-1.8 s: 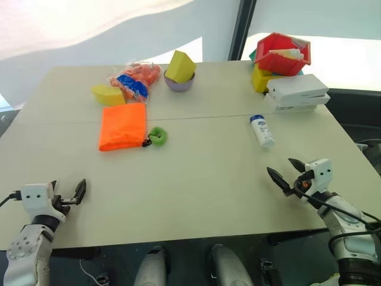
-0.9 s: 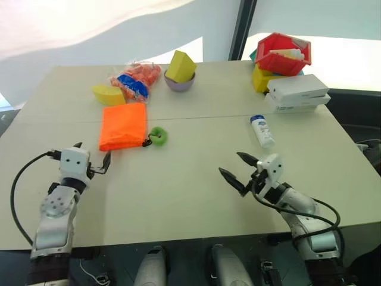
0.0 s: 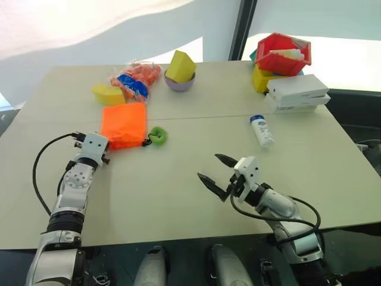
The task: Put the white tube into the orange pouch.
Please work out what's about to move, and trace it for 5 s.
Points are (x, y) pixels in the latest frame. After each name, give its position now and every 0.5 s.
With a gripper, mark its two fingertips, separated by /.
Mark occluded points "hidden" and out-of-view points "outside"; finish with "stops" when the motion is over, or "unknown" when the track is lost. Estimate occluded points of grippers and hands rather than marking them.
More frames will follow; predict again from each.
orange drawstring pouch: (123, 126) (123, 134) (123, 148) (122, 163) (120, 163) (121, 162) (122, 161) (123, 161) (124, 159) (128, 157) (130, 152)
white tube with blue cap: (263, 131) (263, 131) (263, 131) (263, 131) (257, 131) (213, 155) (168, 185) (159, 184) (153, 178) (151, 173) (158, 164)
green ring: (158, 136) (158, 136) (158, 139) (158, 144) stops
left gripper: (102, 139)/(110, 145) (112, 149)/(118, 152) (125, 167)/(129, 169) (130, 185)/(133, 186) (122, 182)/(126, 183) (125, 179)/(129, 179) (126, 175)/(130, 176) (127, 174)/(131, 175) (135, 175)/(139, 176) (141, 177)/(144, 178) (137, 176)/(140, 177)
right gripper: (197, 173)/(214, 154) (215, 159)/(234, 143) (235, 145)/(256, 134) (250, 137)/(270, 132) (249, 138)/(264, 134) (215, 164)/(226, 156) (175, 195)/(183, 181) (165, 194)/(174, 180) (158, 187)/(166, 173) (155, 182)/(163, 169) (161, 174)/(172, 163)

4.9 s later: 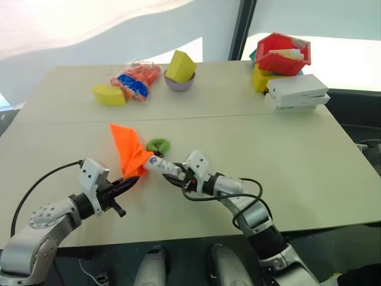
orange drawstring pouch: (130, 152) (130, 154) (130, 156) (130, 158) (129, 160) (124, 164) (117, 167) (117, 165) (121, 164) (125, 163) (127, 164)
white tube with blue cap: (159, 164) (154, 164) (149, 164) (146, 164) hidden (122, 170) (119, 171) (120, 170) (123, 168) (125, 167) (127, 167)
green ring: (158, 147) (158, 146) (159, 146) (159, 146) (158, 146) (157, 146) (154, 151) (153, 152) (168, 150) (183, 145) (188, 142)
left gripper: (137, 176)/(140, 177) (139, 177)/(142, 178) (142, 178)/(144, 179) (145, 179)/(148, 180) (147, 181)/(150, 182) (130, 184)/(133, 185) (108, 185)/(111, 187) (101, 176)/(111, 182) (108, 156)/(122, 168) (125, 140)/(140, 157) (146, 137)/(159, 158)
right gripper: (163, 175)/(173, 163) (157, 174)/(167, 162) (151, 174)/(162, 160) (143, 170)/(154, 158) (138, 171)/(149, 154) (151, 176)/(163, 155) (156, 165)/(169, 144) (157, 156)/(162, 147) (174, 153)/(177, 148) (190, 149)/(193, 145) (195, 148)/(198, 144)

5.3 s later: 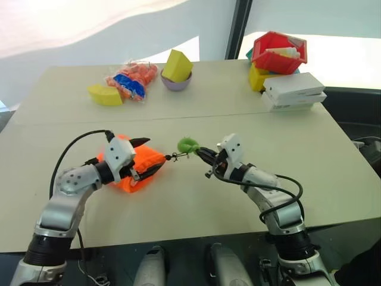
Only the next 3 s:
orange drawstring pouch: (128, 163) (127, 163) (125, 162) (125, 162) (125, 162) (122, 162) (120, 163)
green ring: (188, 146) (186, 143) (185, 143) (185, 144) (186, 143) (195, 138) (205, 136)
left gripper: (151, 139)/(165, 162) (159, 143)/(170, 166) (163, 144)/(172, 161) (167, 145)/(174, 155) (165, 145)/(171, 156) (159, 155)/(163, 160) (147, 163)/(152, 169)
right gripper: (195, 151)/(199, 147) (194, 149)/(198, 146) (193, 149)/(197, 146) (193, 150)/(197, 146) (194, 149)/(198, 146) (202, 145)/(206, 141) (211, 142)/(215, 138)

